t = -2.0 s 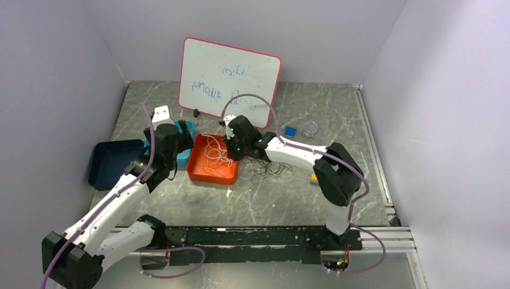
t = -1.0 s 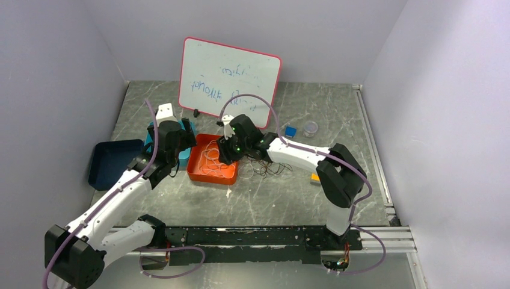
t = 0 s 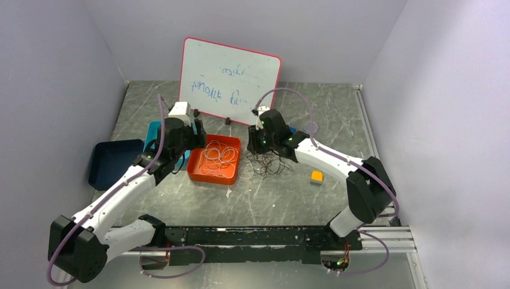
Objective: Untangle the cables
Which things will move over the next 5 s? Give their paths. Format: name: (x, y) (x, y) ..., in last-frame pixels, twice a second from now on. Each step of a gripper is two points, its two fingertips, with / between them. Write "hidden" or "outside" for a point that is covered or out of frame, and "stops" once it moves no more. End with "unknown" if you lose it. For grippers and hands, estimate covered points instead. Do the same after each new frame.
white cable: (256, 164) (256, 164) (256, 164) (256, 160) (263, 143) (268, 131) (275, 120) (275, 111) (278, 87) (303, 69) (335, 58)
thin black cable: (269, 164) (269, 164) (269, 164) (270, 163) (274, 159) (277, 155) (281, 152) (281, 153) (278, 155) stops
thin brown cable: (271, 165) (271, 165) (271, 165) (272, 165) (275, 161) (279, 158) (282, 156) (282, 156) (280, 158) stops
robot's left gripper: (186, 133)/(204, 132) (191, 131)/(208, 132) (192, 131)/(209, 132) (199, 131)/(215, 132) (215, 127)/(230, 131) (245, 116)/(258, 123) (263, 120)/(275, 129) (276, 121)/(288, 130) (278, 131)/(288, 137) (276, 138)/(286, 144) (274, 148)/(285, 154)
robot's right gripper: (248, 148)/(254, 146) (252, 166)/(256, 165) (252, 167)/(253, 167) (257, 159)/(257, 159) (269, 137)/(269, 137) (278, 122)/(278, 122) (282, 111)/(282, 111) (276, 101)/(276, 101) (282, 76)/(282, 76) (317, 37)/(317, 37) (348, 8)/(348, 8)

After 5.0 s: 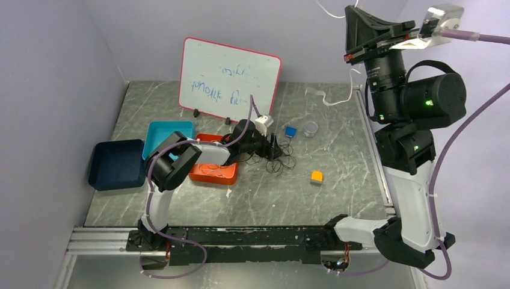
white cable: (338, 57) (322, 57) (317, 75) (294, 74) (292, 84) (288, 83) (284, 82) (272, 88) (245, 108) (224, 126) (216, 142)
robot's left gripper: (274, 148)/(285, 154) (271, 141)/(284, 149) (256, 124)/(271, 137) (255, 99)/(272, 116) (268, 79)/(284, 100) (281, 78)/(294, 99) (295, 87)/(298, 93) (293, 94)/(293, 94) (259, 98)/(259, 98) (226, 104)/(226, 104) (221, 124)/(222, 124)
robot's right gripper: (351, 5)/(351, 5) (344, 19)/(344, 19) (325, 38)/(325, 38) (307, 47)/(307, 47) (297, 48)/(297, 48) (294, 49)/(294, 49) (291, 52)/(291, 52) (292, 59)/(292, 59) (288, 74)/(297, 73) (286, 79)/(294, 78) (283, 83)/(292, 83)

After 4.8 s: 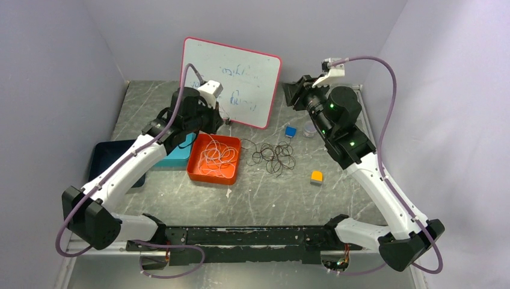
white cable: (217, 138) (216, 149) (218, 154) stops
thin black cable: (273, 156) (273, 156) (273, 156) (273, 156) (273, 156) (273, 156) (273, 156) (273, 156) (273, 154) (274, 147) (275, 138)
thin brown cable: (276, 159) (276, 159) (276, 159) (276, 159) (276, 159) (276, 159) (276, 159) (276, 159) (274, 158) (271, 152) (272, 145)
robot's left gripper: (222, 121)/(222, 121) (220, 137)/(220, 137) (217, 155)/(217, 155) (211, 158)/(220, 160) (205, 148)/(220, 150) (209, 130)/(223, 133) (215, 129)/(228, 132) (216, 130)/(228, 133) (217, 130)/(229, 133) (237, 122)/(249, 126) (259, 113)/(270, 121)
robot's right gripper: (284, 83)/(292, 82) (282, 86)/(291, 85) (279, 89)/(288, 89) (278, 90)/(286, 89) (275, 92)/(284, 91) (269, 121)/(278, 120) (284, 140)/(295, 139) (283, 145)/(291, 144) (284, 140)/(284, 140) (285, 124)/(285, 124) (281, 114)/(281, 114)

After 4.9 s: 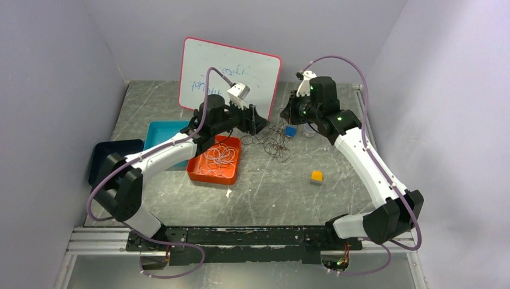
thin black cable: (275, 138) (274, 136) (273, 134) (276, 134) (285, 128) (296, 119) (305, 115) (311, 115) (329, 111) (348, 109) (367, 110)
thin brown cable: (273, 145) (270, 145) (269, 146) (274, 156) (273, 163) (273, 162) (274, 163) stops
robot's left gripper: (257, 115)/(269, 122) (267, 116)/(277, 123) (271, 127)/(280, 133) (276, 138)/(281, 142) (277, 151)/(277, 152) (276, 155)/(276, 155) (277, 153)/(278, 153) (275, 152)/(278, 153) (268, 160)/(272, 162) stops
robot's right gripper: (282, 114)/(282, 114) (279, 110)/(279, 110) (274, 102)/(274, 102) (285, 77)/(285, 77) (302, 66)/(302, 66) (328, 56)/(328, 56) (343, 50)/(343, 50) (362, 47)/(362, 47) (402, 35)/(402, 35) (436, 34)/(436, 34) (470, 37)/(470, 37)

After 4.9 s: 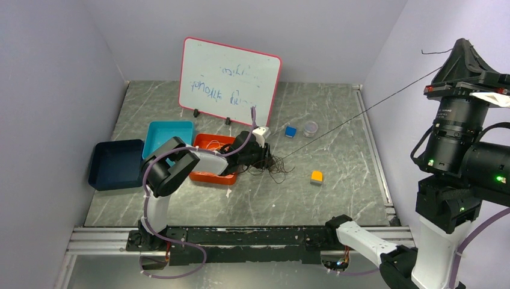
thin black cable: (367, 109) (367, 111) (357, 115) (322, 142) (317, 149) (321, 149) (310, 170) (308, 178) (308, 181) (308, 180) (307, 175)
robot's left gripper: (268, 159)/(273, 162) (269, 159)/(274, 161) (266, 161)/(266, 161) (261, 159)/(261, 159) stops
robot's right gripper: (467, 37)/(467, 37) (487, 35)/(487, 35) (451, 43)/(451, 43) (345, 83)/(345, 83) (362, 105)/(364, 106) (354, 107)/(372, 120) (353, 105)/(373, 118) (308, 117)/(326, 122) (280, 154)/(297, 151) (286, 153)/(290, 153) (290, 143)/(290, 143)

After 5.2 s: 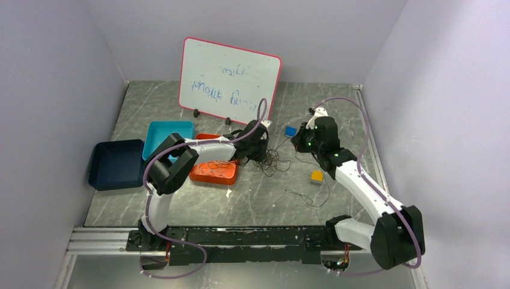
thin black cable: (306, 173) (300, 149) (303, 136) (312, 130) (324, 124) (343, 112) (337, 119) (338, 119) (336, 116) (333, 103) (331, 100)
robot's left gripper: (262, 156)/(265, 157) (262, 155)/(266, 157) (262, 155)/(266, 157) (262, 155)/(266, 157) (262, 155)/(266, 157) (262, 155)/(267, 157) (251, 148)/(267, 155) (259, 126)/(273, 135) (260, 126)/(275, 138) (293, 106)/(303, 126) (315, 117)/(321, 137)
robot's right gripper: (293, 139)/(293, 139) (304, 109)/(304, 109) (317, 94)/(317, 94) (329, 91)/(329, 91) (342, 87)/(342, 87) (359, 81)/(359, 81) (359, 80)/(359, 80) (357, 82)/(357, 82) (352, 81)/(352, 81) (350, 68)/(350, 68) (344, 64)/(344, 64)

